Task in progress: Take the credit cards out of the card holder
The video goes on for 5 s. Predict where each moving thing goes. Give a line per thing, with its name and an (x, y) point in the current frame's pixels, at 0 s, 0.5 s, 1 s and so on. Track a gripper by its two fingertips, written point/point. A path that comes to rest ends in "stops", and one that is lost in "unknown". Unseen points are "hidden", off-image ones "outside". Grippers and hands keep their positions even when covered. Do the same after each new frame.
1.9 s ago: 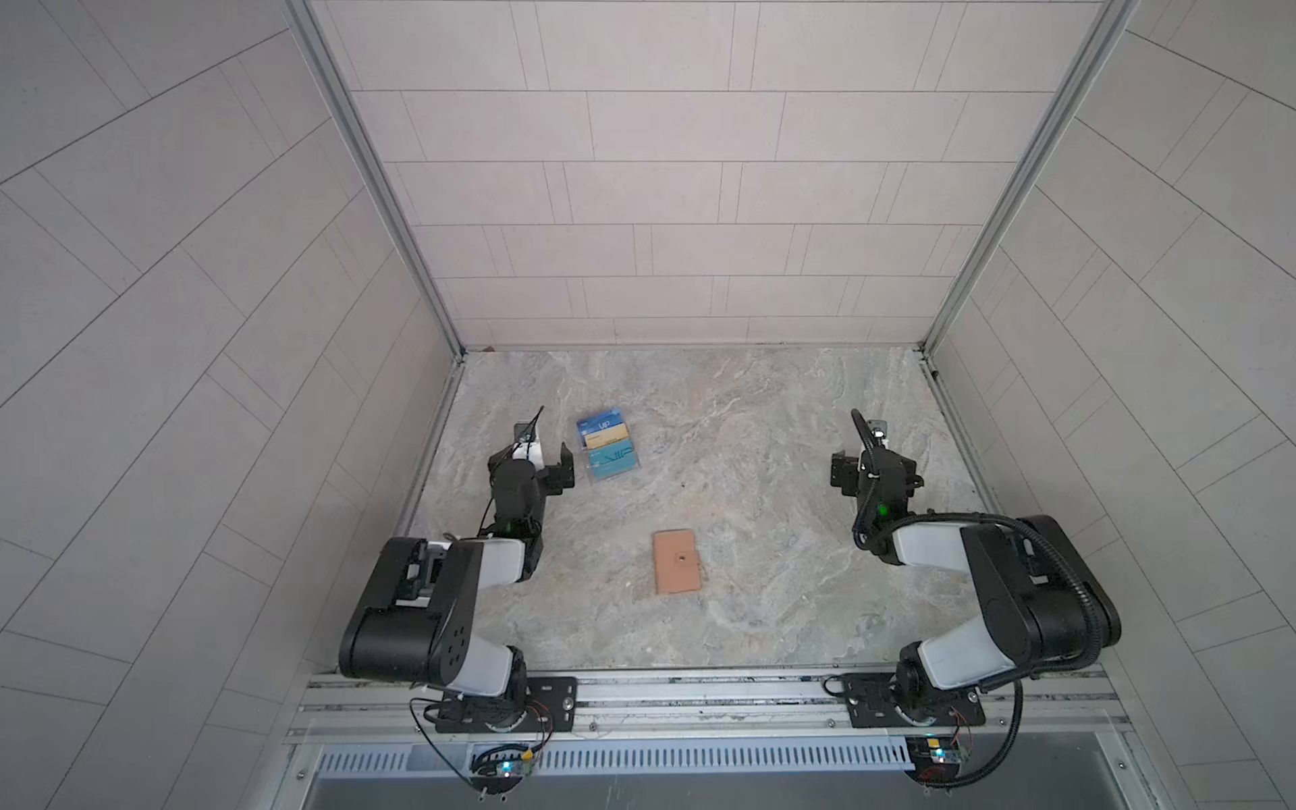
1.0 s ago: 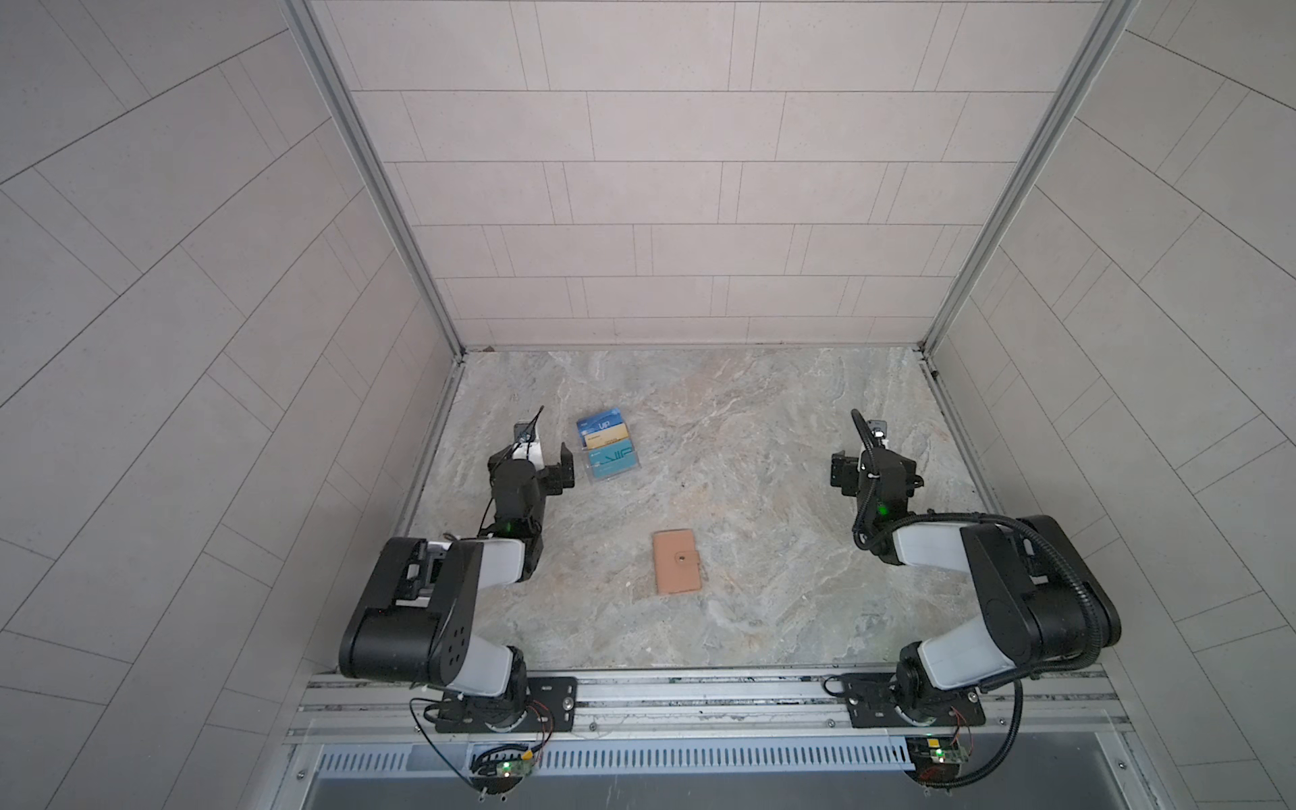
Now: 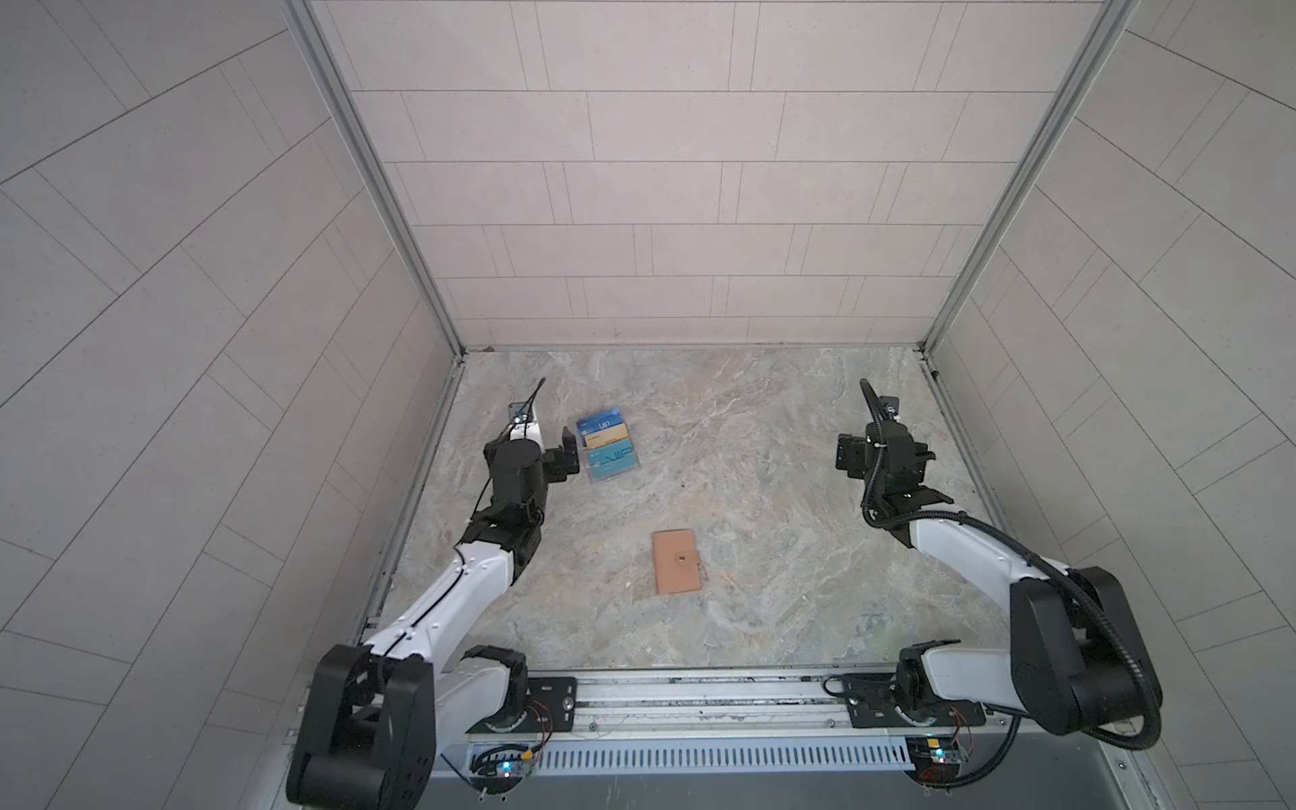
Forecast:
tan leather card holder: (676, 561) (676, 561) (676, 561) (676, 561) (676, 561) (676, 561) (675, 561) (672, 558) (672, 556) (671, 539) (664, 536)
left gripper: (567, 425)/(567, 435) (586, 453)/(587, 463) (610, 487)/(611, 497) (638, 530)/(636, 540) (656, 556)/(654, 564) (665, 561)/(661, 569) (669, 563)/(665, 569) (673, 563)/(669, 568) (673, 565)/(670, 568) (671, 551)/(669, 554) (664, 548)/(662, 552)
right gripper: (844, 433)/(844, 441) (822, 457)/(822, 467) (792, 493)/(794, 501) (753, 534)/(757, 542) (719, 551)/(722, 559) (700, 565)/(702, 571) (693, 564)/(695, 570) (689, 562)/(690, 569) (688, 562)/(690, 569) (692, 546)/(694, 553) (686, 532)/(689, 540)

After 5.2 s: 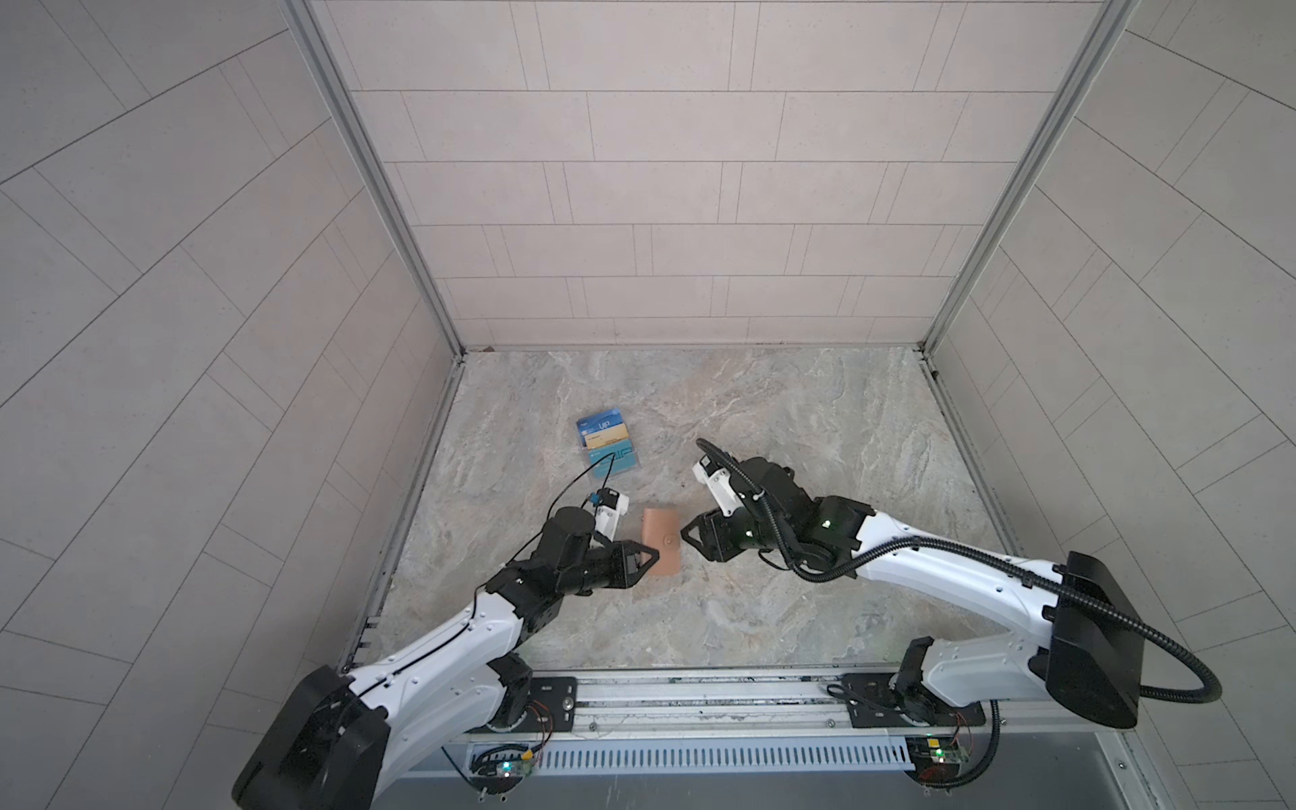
tan leather card holder: (660, 541) (660, 541) (660, 539) (659, 539) (663, 534) (681, 509) (702, 483) stops
left gripper: (660, 553)/(658, 557) (658, 553)/(656, 557) (658, 549)/(656, 553) (656, 550)/(654, 554) (661, 545)/(659, 549) (679, 523)/(677, 527) (700, 496)/(698, 500) stops
right gripper: (680, 531)/(684, 539) (666, 529)/(670, 537) (656, 535)/(662, 543) (661, 534)/(663, 538) (680, 527)/(683, 531) (715, 513)/(719, 517) (725, 507)/(729, 511) (732, 496)/(734, 504) (738, 484)/(739, 495) stops

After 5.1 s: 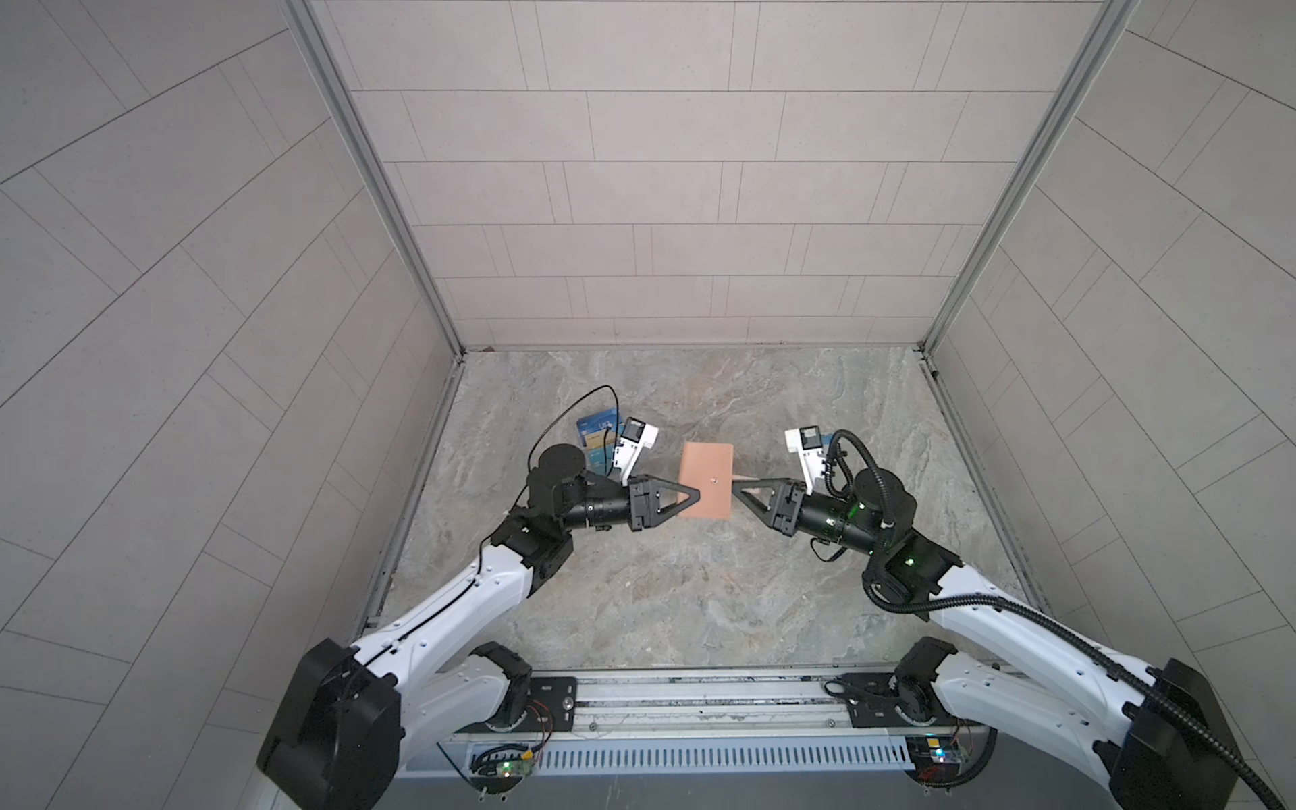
tan leather card holder: (705, 480) (705, 480) (707, 483) (711, 487) (709, 494) (697, 506) (691, 524) (685, 536) (684, 544) stops
left gripper: (701, 492)/(699, 496) (701, 492)/(699, 496) (701, 496)/(699, 500) (701, 501)/(699, 505) (701, 507)/(699, 511) (699, 518)/(697, 522) (693, 534)/(691, 538) (683, 542)/(681, 546) (666, 547)/(664, 551) (656, 546)/(654, 550) (649, 545)/(646, 549)
right gripper: (731, 482)/(733, 490) (732, 482)/(733, 494) (732, 484)/(733, 496) (732, 486)/(733, 498) (728, 491)/(730, 502) (720, 502)/(722, 509) (712, 519)/(714, 525) (706, 532)/(708, 537) (711, 540)/(713, 546) stops

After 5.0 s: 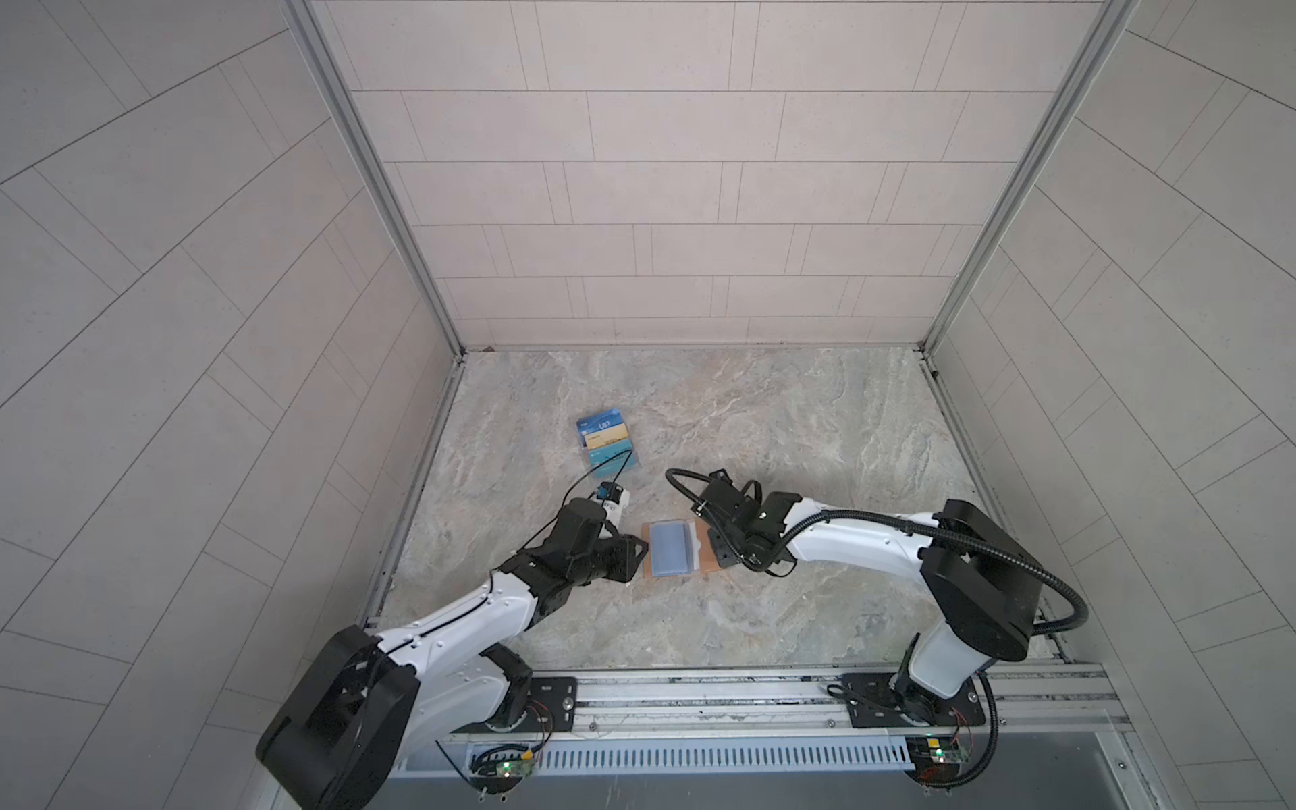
left gripper: (648, 545)/(646, 549) (642, 541)/(640, 546) (628, 535)/(626, 543) (618, 540)/(616, 549) (617, 542)/(615, 553) (618, 545)/(616, 555) (620, 547)/(618, 557) (637, 544)/(635, 552) (660, 538)/(658, 546) (669, 538)/(667, 545) (672, 543)/(670, 547)
right gripper: (711, 543)/(717, 555) (697, 542)/(707, 560) (674, 535)/(688, 559) (647, 551)/(663, 577) (647, 558)/(662, 580) (654, 561)/(666, 579) (660, 565)/(670, 577) (673, 565)/(681, 575) (675, 562)/(683, 574) stops

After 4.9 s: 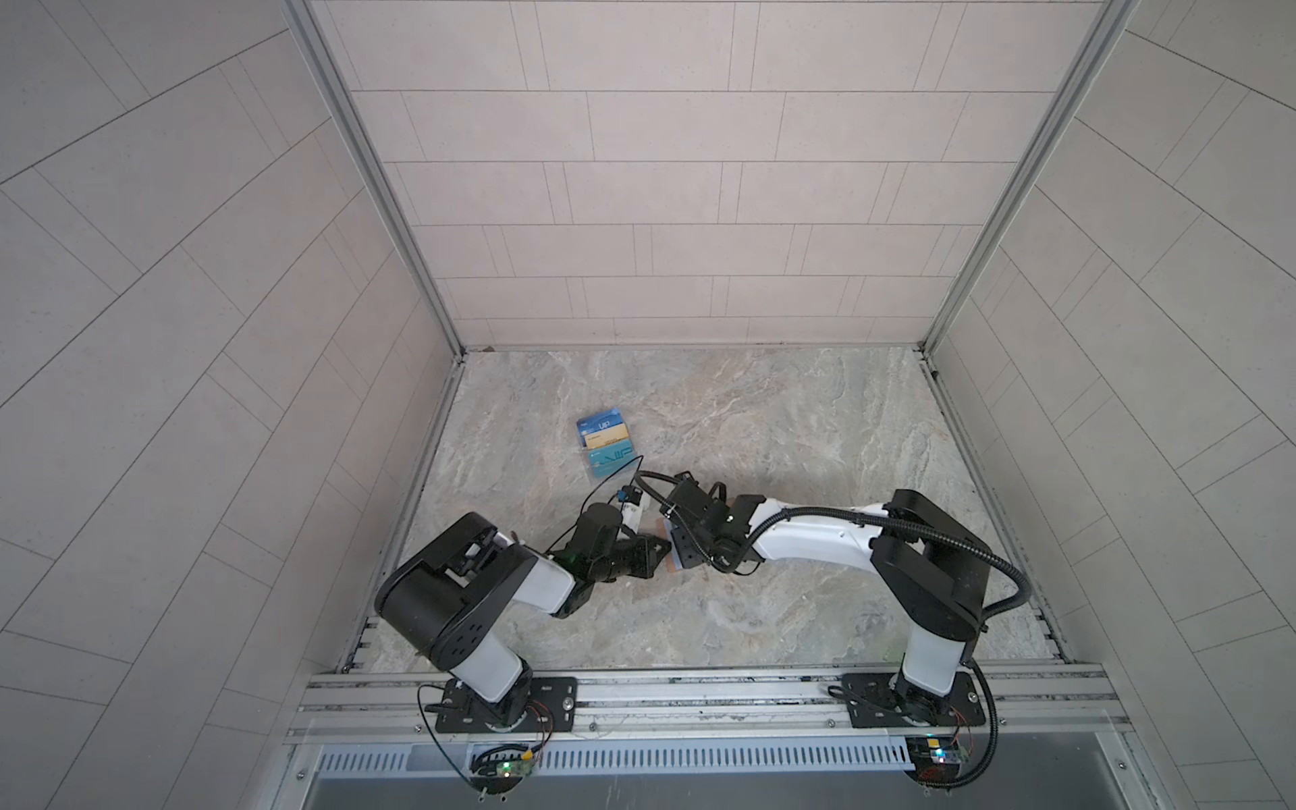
right gripper: (678, 557)/(684, 569) (689, 553)/(695, 565) (709, 544)/(716, 556) (731, 532)/(739, 544) (730, 529)/(738, 540) (710, 534)/(716, 541) (693, 541)/(697, 545) (698, 559)/(702, 563) (695, 557)/(699, 561) (693, 553)/(697, 557) (693, 545)/(697, 549)

